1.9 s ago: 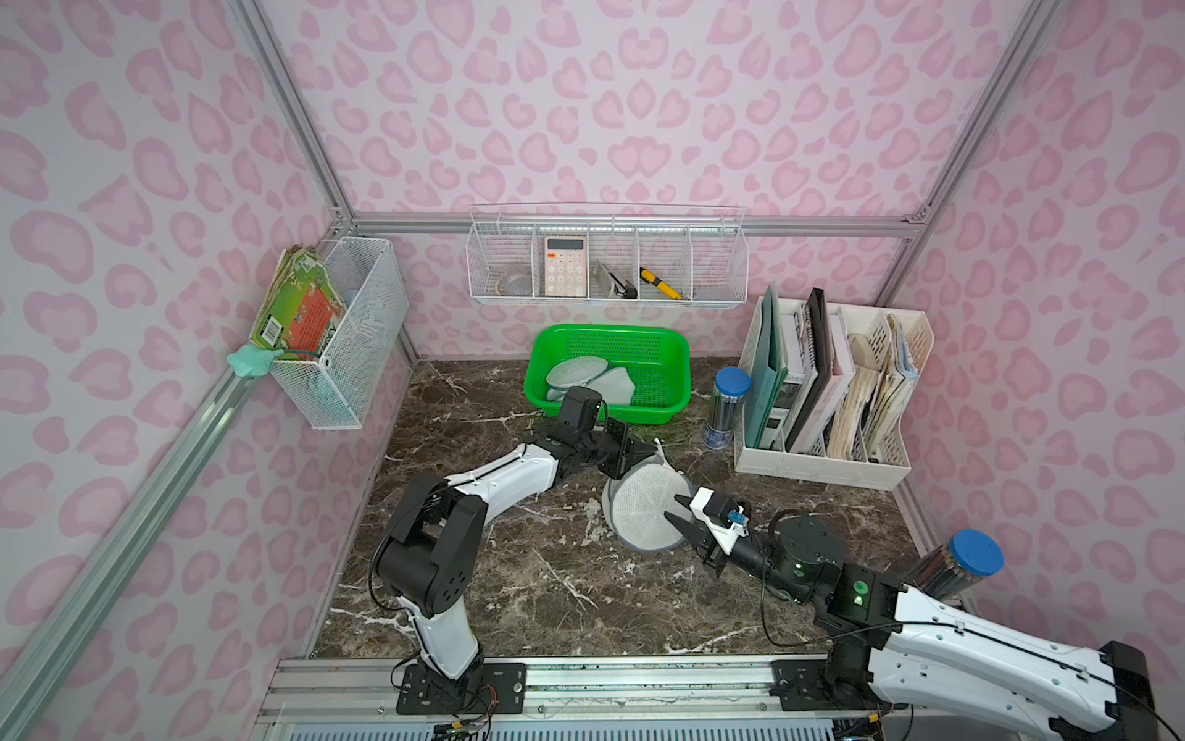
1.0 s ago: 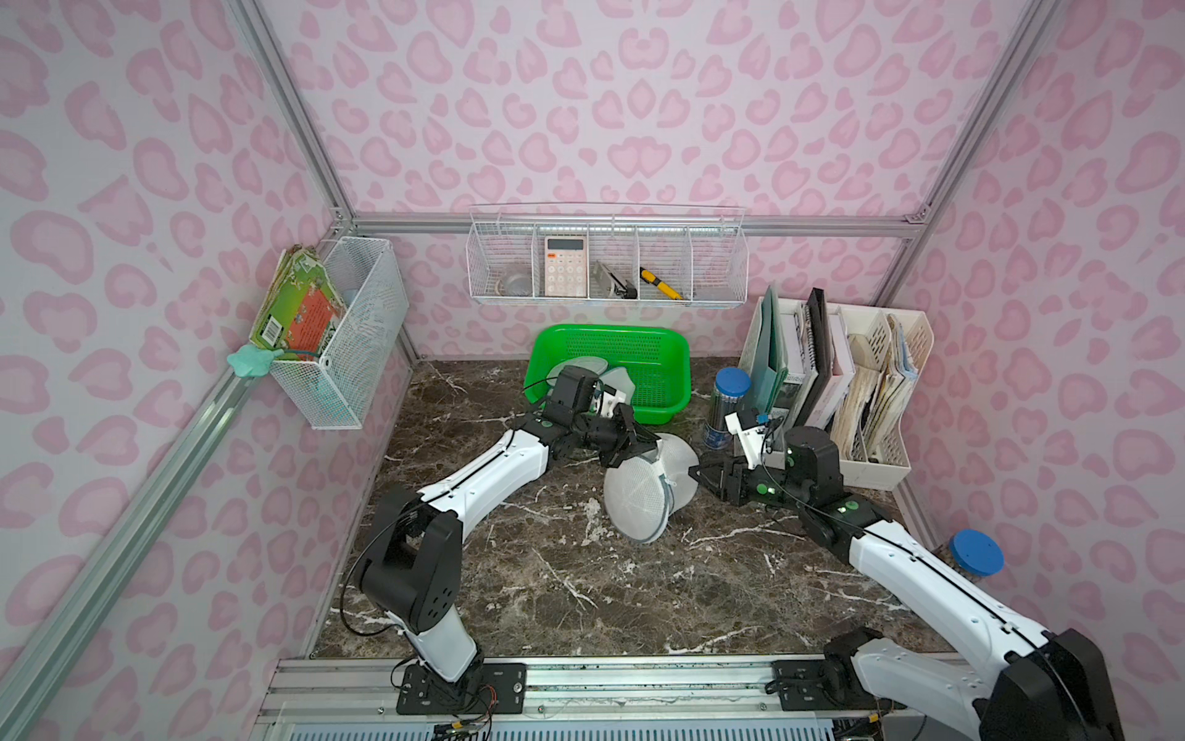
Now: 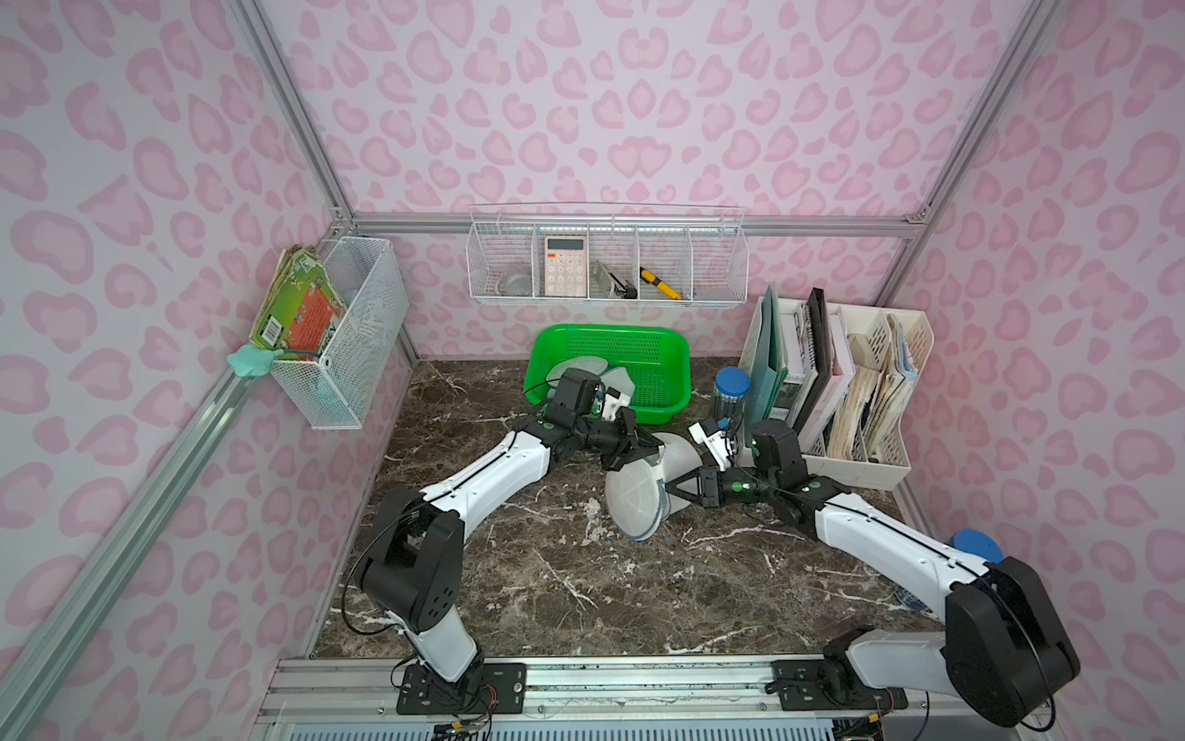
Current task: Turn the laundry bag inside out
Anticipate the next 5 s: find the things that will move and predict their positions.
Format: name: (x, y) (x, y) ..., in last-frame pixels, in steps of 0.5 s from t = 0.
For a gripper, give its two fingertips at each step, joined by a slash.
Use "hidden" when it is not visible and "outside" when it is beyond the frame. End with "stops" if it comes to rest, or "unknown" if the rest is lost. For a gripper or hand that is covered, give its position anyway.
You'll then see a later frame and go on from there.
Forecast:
robot's left gripper: (664, 448)/(664, 447) (661, 444)/(661, 444) (632, 432)/(632, 431) (614, 436)/(628, 419) (644, 497)/(662, 487) (658, 495)/(666, 490) (644, 481)/(645, 480) (591, 472)/(592, 471) (598, 478)/(613, 464) (628, 504)/(644, 496) (611, 491)/(612, 490)
robot's right gripper: (666, 487)/(668, 487) (671, 492)/(672, 492) (677, 515)/(677, 515) (671, 509)/(671, 509) (664, 508)/(664, 508) (662, 509)/(663, 509) (665, 516)/(665, 516) (667, 517)/(667, 517) (651, 516)/(652, 516) (646, 518)/(646, 518) (657, 518)/(657, 518)

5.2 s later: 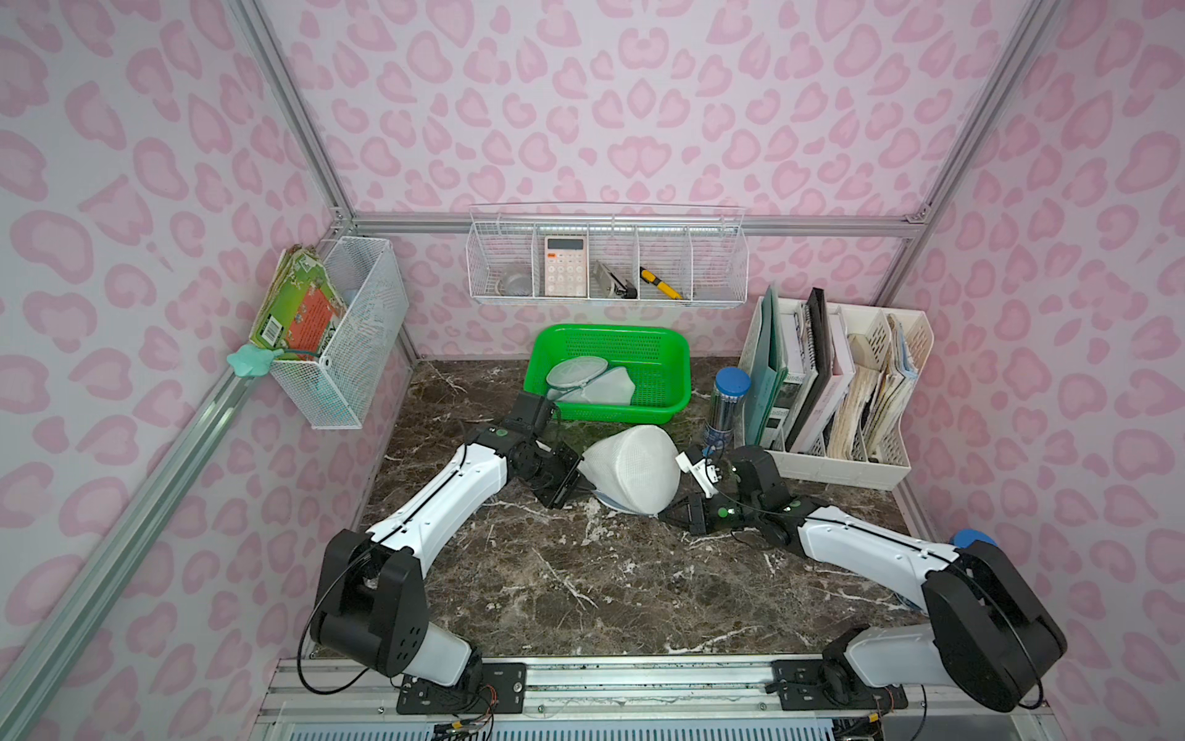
robot's left gripper: (592, 489)/(593, 488) (598, 477)/(609, 462) (618, 513)/(629, 500) (631, 503)/(631, 502) (598, 483)/(599, 482) (626, 493)/(639, 480) (623, 504)/(638, 492) (608, 494)/(610, 493) stops
robot's right gripper: (660, 517)/(661, 517) (651, 517)/(651, 517) (639, 508)/(639, 508) (641, 509)/(641, 509) (668, 517)/(669, 517) (650, 511)/(650, 511) (648, 511)/(648, 511) (663, 517)/(663, 517) (656, 513)/(666, 506) (627, 518)/(645, 493) (623, 503)/(624, 503)

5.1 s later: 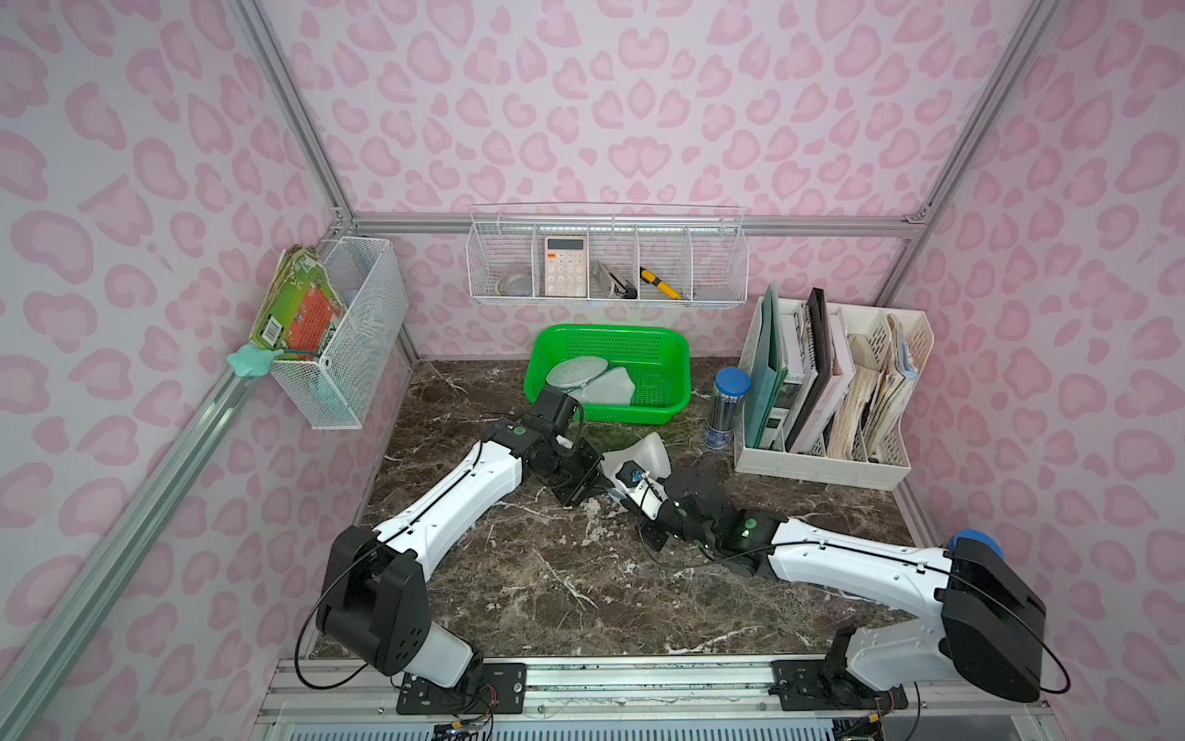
white mesh laundry bag: (635, 472) (575, 460) (515, 447) (469, 440) (481, 448) stops
robot's left gripper: (611, 488)/(613, 485) (513, 464)/(543, 421) (475, 489)/(513, 448) (467, 512)/(509, 472) (468, 510)/(511, 472) (485, 486)/(525, 451) (528, 416)/(556, 396) (556, 376)/(577, 368) (562, 386)/(587, 382) (573, 388)/(574, 388) (579, 363)/(580, 363)
robot's right gripper: (623, 501)/(624, 499) (595, 455)/(596, 455) (511, 412)/(511, 412) (483, 423)/(484, 423) (495, 413)/(512, 426) (558, 412)/(585, 419) (648, 430)/(687, 430) (695, 440)/(739, 442) (718, 437)/(763, 445) stops

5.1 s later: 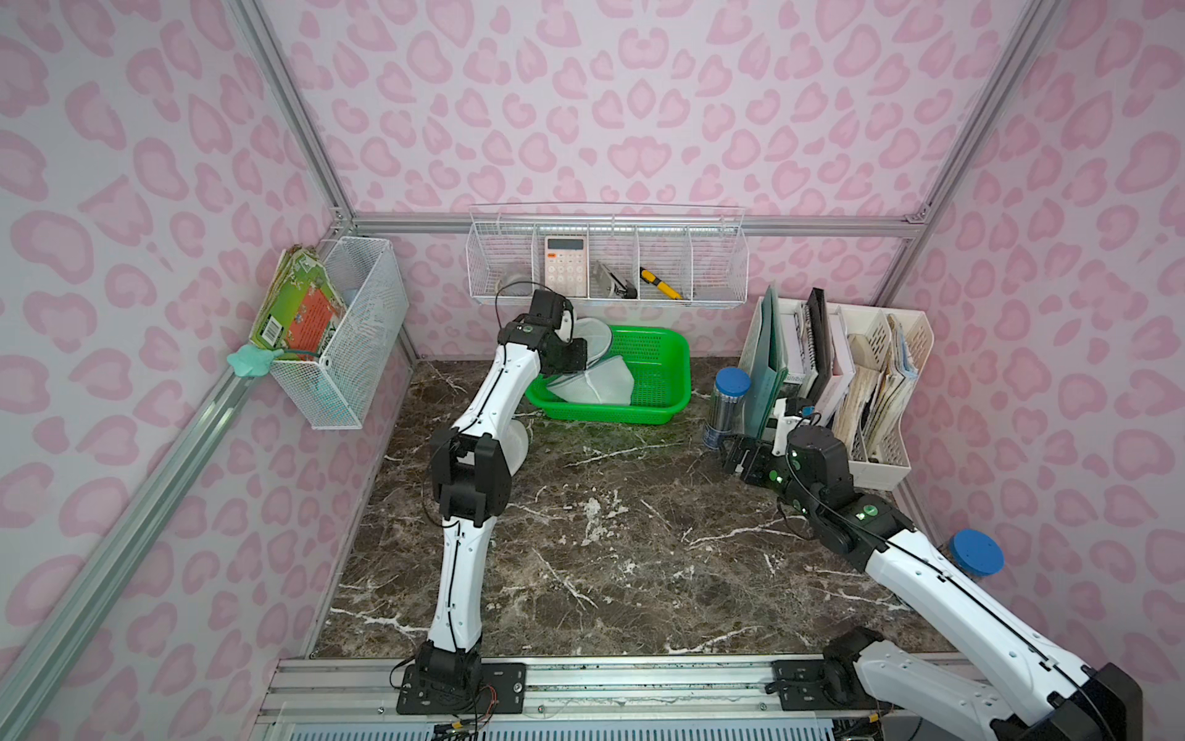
white mesh laundry bag: (591, 369) (583, 369) (591, 411) (614, 446) (638, 481) (655, 504) (662, 508) (669, 512) stops
robot's left gripper: (580, 362)/(580, 362) (575, 363)/(576, 363) (588, 418)/(588, 418) (641, 466)/(642, 466) (638, 512)/(638, 512) (637, 514)/(637, 515) (630, 473)/(632, 475) (584, 461)/(620, 467) (619, 485)/(650, 480) (665, 497)/(690, 487) (682, 507)/(706, 495)
robot's right gripper: (720, 438)/(762, 449) (717, 437)/(756, 444) (709, 440)/(747, 443) (721, 451)/(760, 455) (688, 480)/(716, 484) (668, 493)/(674, 494) (696, 463)/(696, 463) (696, 476)/(697, 476) (700, 505)/(715, 504) (740, 502)/(776, 508) (745, 511)/(781, 516)

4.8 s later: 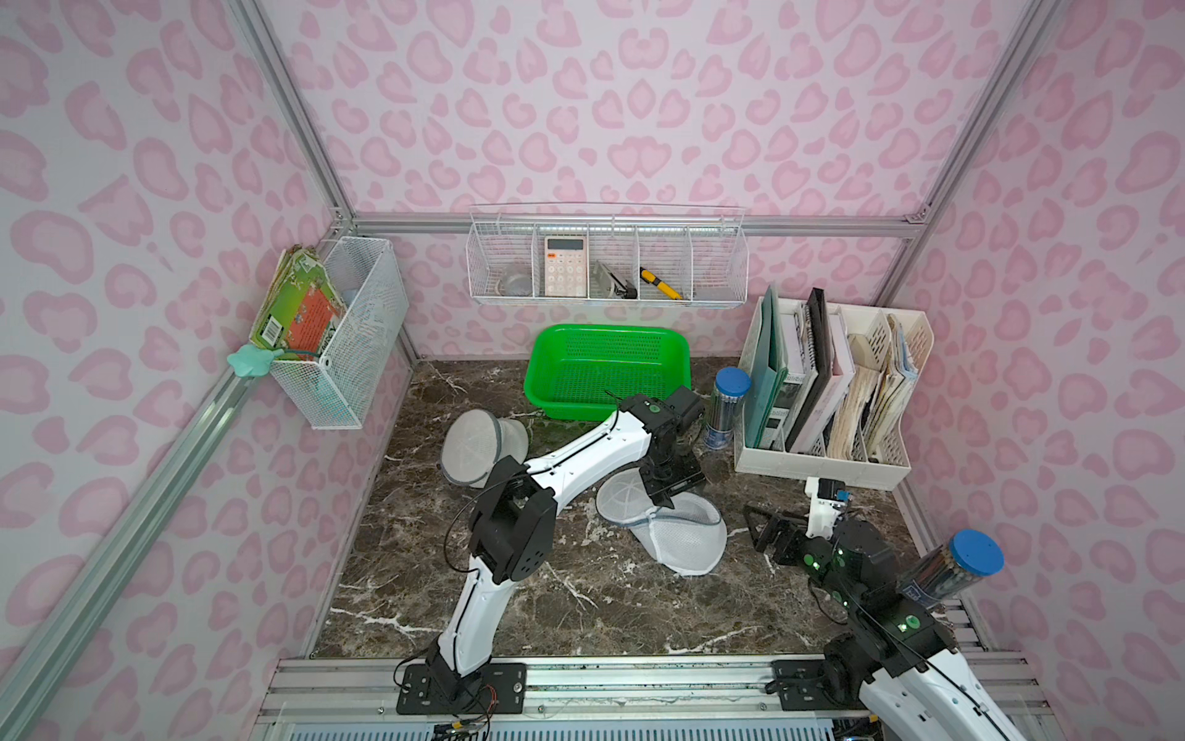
white mesh laundry bag: (667, 519) (667, 519) (698, 474) (664, 505) (652, 518) (651, 519) (659, 513) (650, 510) (644, 505) (651, 493) (661, 495)
robot's left gripper: (676, 506)/(701, 494) (695, 507)/(705, 502) (710, 449)/(711, 448) (683, 485)/(684, 484) (672, 502)/(673, 502) (673, 503)/(674, 503) (679, 496)/(680, 496) (673, 500)/(674, 500) stops
robot's right gripper: (745, 509)/(781, 515) (746, 511)/(782, 517) (744, 500)/(783, 507) (738, 491)/(778, 496) (735, 489)/(760, 494) (721, 493)/(727, 494) (724, 480)/(724, 480) (693, 507)/(693, 507) (670, 504)/(671, 504) (646, 505)/(646, 505) (636, 504)/(639, 505)

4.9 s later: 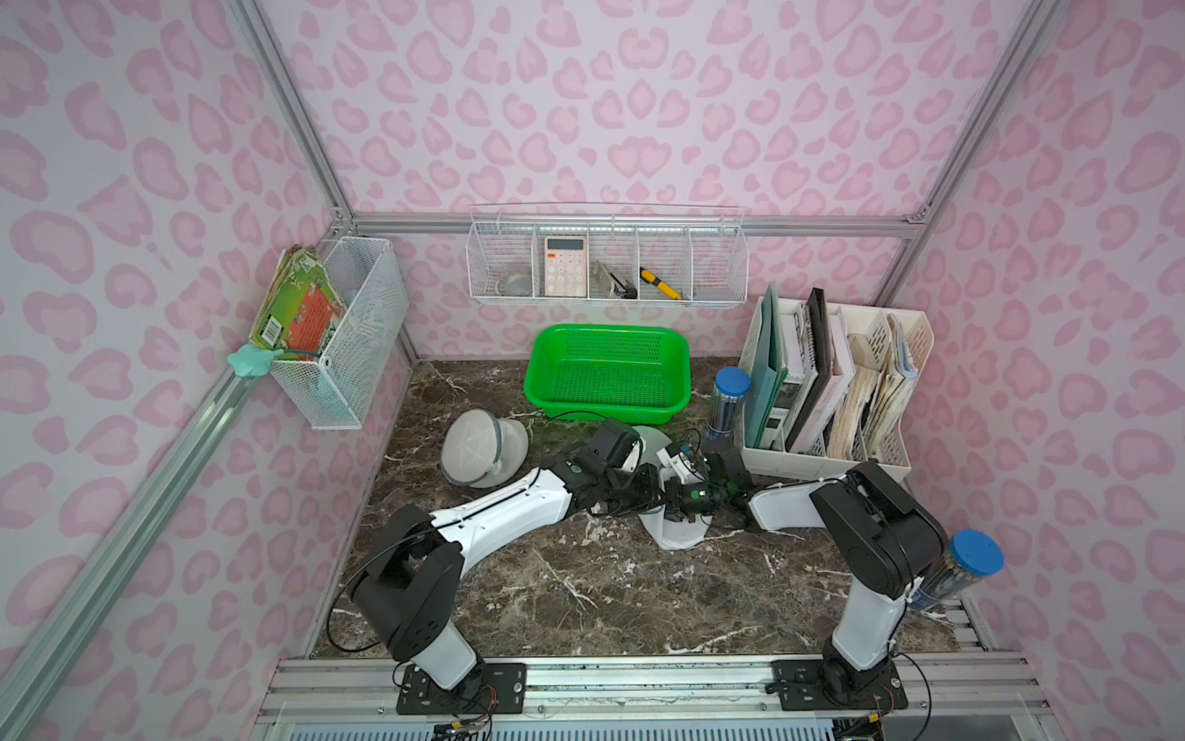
robot's left gripper: (667, 502)/(668, 501) (654, 505)/(655, 504) (660, 507)/(661, 507) (668, 502)/(669, 502) (662, 511)/(663, 510) (628, 498)/(658, 480) (597, 520)/(617, 506) (621, 517)/(635, 504) (644, 509)/(652, 501) (657, 500)/(658, 500) (639, 503)/(640, 502)
robot's right gripper: (636, 505)/(638, 507) (648, 491)/(658, 494) (650, 501)/(651, 502) (642, 503)/(643, 503) (667, 489)/(675, 492) (665, 477)/(684, 477) (640, 499)/(649, 497) (655, 492)/(656, 492) (659, 491)/(660, 491) (669, 487)/(670, 487) (717, 487)/(718, 487)

